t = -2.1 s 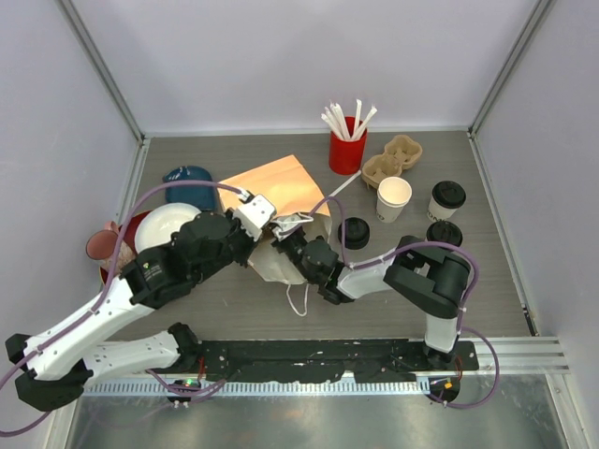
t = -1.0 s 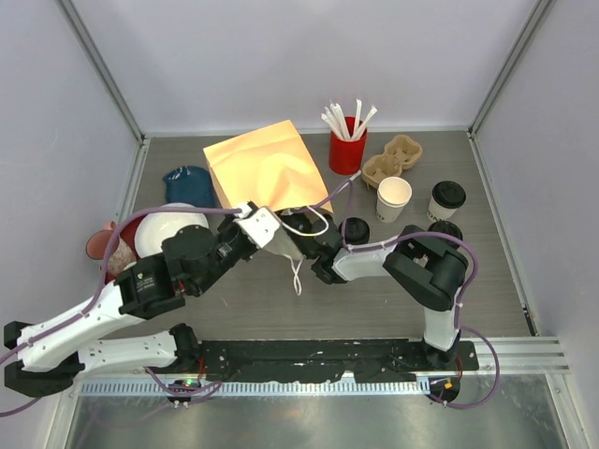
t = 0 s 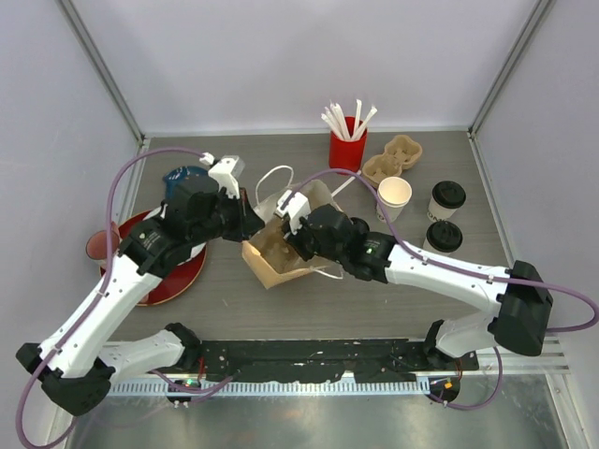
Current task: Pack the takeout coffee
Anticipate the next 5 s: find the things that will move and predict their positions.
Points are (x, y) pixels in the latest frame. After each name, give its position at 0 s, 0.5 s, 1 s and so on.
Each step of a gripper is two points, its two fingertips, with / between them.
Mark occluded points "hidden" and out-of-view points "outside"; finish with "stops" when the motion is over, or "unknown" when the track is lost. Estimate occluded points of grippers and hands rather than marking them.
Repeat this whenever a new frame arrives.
brown paper bag: (291, 234) (287, 251) (288, 251) (288, 251) (284, 249) (280, 247) (282, 254) (276, 246) (271, 230) (270, 217) (280, 240)
cardboard cup carrier: (287, 247) (285, 253) (285, 254) (285, 254) (284, 250) (283, 245) (285, 250) (277, 250) (271, 242) hidden hidden
robot's left gripper: (263, 222)/(263, 222) (260, 235)/(260, 235) (258, 235)/(258, 235) (256, 234)/(257, 234) (251, 224)/(252, 224) (254, 230)/(254, 230) (257, 247)/(257, 247) (251, 225)/(251, 226) (248, 236)/(249, 236) (236, 218)/(236, 218) (240, 231)/(241, 230)
robot's right gripper: (286, 237)/(288, 236) (280, 249)/(281, 248) (276, 260)/(287, 248) (271, 250)/(291, 226) (280, 218)/(306, 192) (295, 222)/(322, 199) (303, 236)/(328, 212) (305, 231)/(330, 205) (329, 213)/(358, 192) (311, 226)/(339, 204) (313, 224)/(340, 202)

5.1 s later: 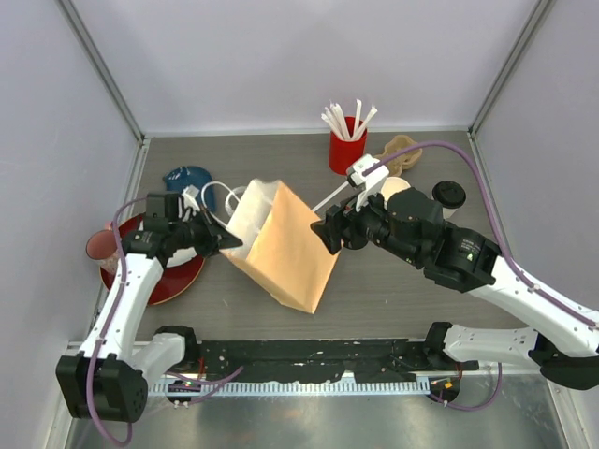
brown paper bag: (282, 245) (276, 251) (273, 258) (267, 264) (260, 252) (261, 238) (273, 242) (277, 250) (268, 252) (275, 252) (273, 263)
cardboard cup carrier: hidden hidden (281, 270) (273, 257) hidden (266, 231) hidden hidden hidden hidden (269, 269)
robot's left gripper: (240, 242)/(240, 242) (231, 246)/(231, 246) (238, 230)/(239, 230) (240, 244)/(240, 244) (237, 239)/(237, 240) (222, 218)/(222, 218) (239, 239)/(239, 239) (236, 240)/(236, 240) (219, 245)/(220, 245) (235, 239)/(235, 239) (248, 256)/(248, 256)
robot's right gripper: (312, 225)/(340, 203) (306, 231)/(332, 209) (305, 229)/(330, 206) (310, 263)/(323, 230) (298, 273)/(310, 242) (288, 255)/(303, 225) (319, 212)/(343, 189) (323, 223)/(347, 202) (315, 227)/(339, 206) (307, 226)/(330, 204) (303, 223)/(324, 197)

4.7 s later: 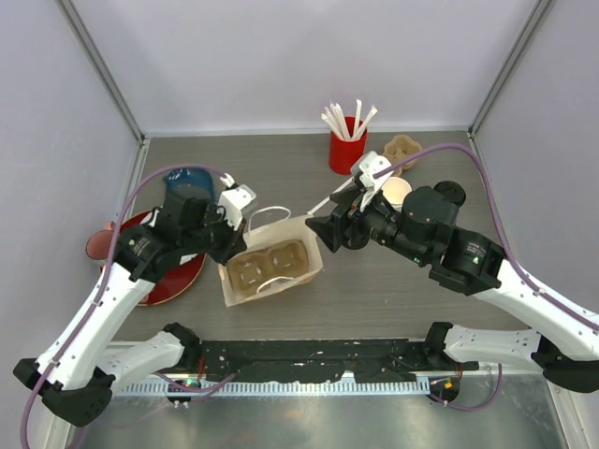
brown paper bag: (271, 260) (274, 265) (276, 270) (282, 262) (280, 250) (286, 267) (284, 268) stops
cardboard cup carrier: (269, 267) (270, 272) (272, 277) (276, 270) (270, 253) stops
robot's left gripper: (246, 246)/(246, 246) (248, 256)/(248, 256) (249, 249)/(249, 250) (256, 253)/(256, 253) (247, 221)/(248, 221) (257, 237)/(258, 237) (257, 237)/(257, 237) (256, 233)/(256, 233) (249, 238)/(249, 238) stops
robot's right gripper: (307, 220)/(329, 196) (300, 232)/(319, 202) (311, 176)/(333, 154) (304, 166)/(324, 147) (311, 158)/(333, 149) (314, 176)/(336, 169) (361, 157)/(387, 159) (410, 217)/(437, 207) (422, 244)/(437, 226) (438, 252)/(451, 232) (440, 247)/(449, 234)

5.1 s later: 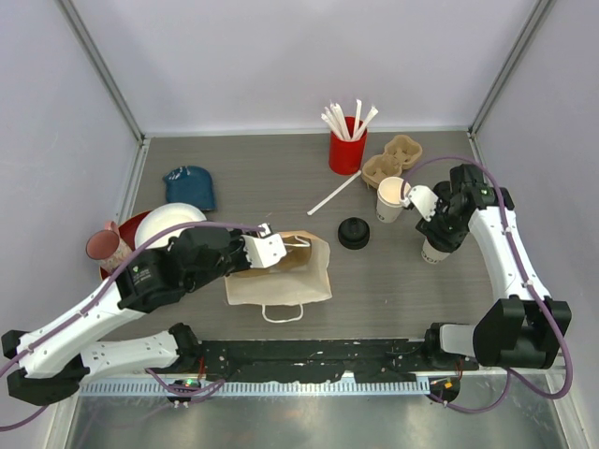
brown paper bag: (280, 269) (280, 270) (280, 266) (281, 261) (284, 255) (286, 251) (284, 256) (283, 260) (280, 254) (276, 249) (280, 256)
cardboard cup carrier: (272, 257) (272, 258) (272, 254) (273, 248) (274, 252) (275, 256) (274, 257) (272, 258) (271, 258) (270, 258) (277, 269)
white coffee cup with black lid: (441, 241) (441, 241) (441, 240) (432, 227) (386, 216) (338, 210) (323, 228) (308, 246) hidden hidden hidden
robot's right gripper: (440, 247)/(448, 235) (438, 246)/(443, 237) (438, 245)/(439, 243) (431, 235)/(432, 233) (388, 204)/(389, 202) (349, 218)/(349, 215) (316, 241)/(316, 238) (313, 259)/(312, 256) (299, 262)/(299, 259) (288, 256)/(288, 253) (287, 268)/(287, 266)

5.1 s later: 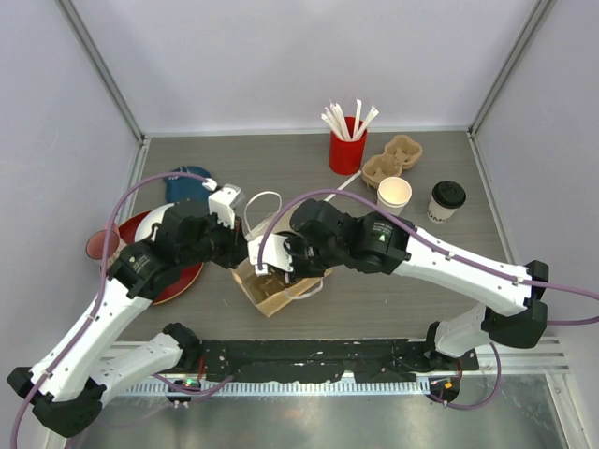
robot's right gripper: (287, 268)/(287, 265) (301, 274)/(300, 271) (302, 260)/(302, 257) (301, 263)/(301, 260) (304, 272)/(304, 270) (301, 275)/(302, 273) (297, 275)/(297, 273) (299, 272)/(300, 264) (304, 271)/(307, 256) (298, 267)/(303, 249) (293, 262)/(300, 244)

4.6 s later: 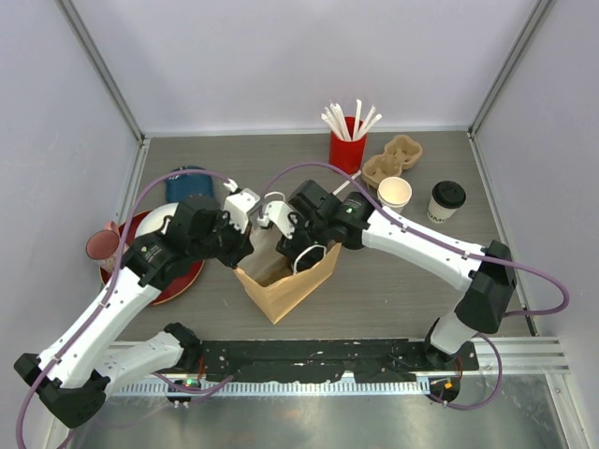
brown paper bag: (285, 263) (285, 261) (284, 259) (284, 260) (283, 261) (283, 261) (283, 263) (284, 265) (285, 273) (286, 278) (285, 281)
white coffee cup with black lid: (303, 259) (302, 259) (301, 259) (300, 258) (299, 257) (299, 256) (299, 257) (299, 259) (302, 271) (304, 277) (304, 280)
robot's right gripper: (298, 266)/(303, 249) (291, 261)/(298, 242) (287, 261)/(294, 242) (287, 246)/(296, 226) (304, 234)/(316, 217) (331, 195)/(348, 183) (347, 182)/(366, 172) (372, 167)/(394, 161) (392, 173)/(414, 169) (403, 179)/(425, 174) (430, 193)/(448, 188)

